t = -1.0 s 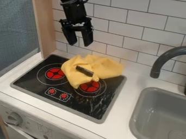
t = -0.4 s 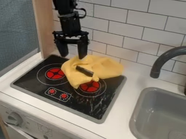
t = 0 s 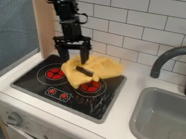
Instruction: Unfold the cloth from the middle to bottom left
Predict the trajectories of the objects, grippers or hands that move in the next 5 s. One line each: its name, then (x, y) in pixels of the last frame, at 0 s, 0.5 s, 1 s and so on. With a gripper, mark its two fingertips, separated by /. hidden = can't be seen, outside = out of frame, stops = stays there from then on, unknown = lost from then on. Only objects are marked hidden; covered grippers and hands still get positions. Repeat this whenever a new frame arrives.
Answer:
yellow cloth with black strips: (91, 70) (91, 70) (91, 70) (91, 70) (91, 70) (91, 71) (85, 74) (81, 76) (76, 78) (74, 79) (71, 80)
black robot gripper: (66, 62)/(84, 64) (72, 62)/(90, 64) (74, 66)/(88, 68) (79, 67)/(85, 68) (77, 64)/(81, 65) (69, 62)/(74, 63) (52, 74)/(56, 74) (39, 80)/(44, 80) (31, 80)/(37, 82) (27, 74)/(40, 78) (24, 68)/(42, 75)

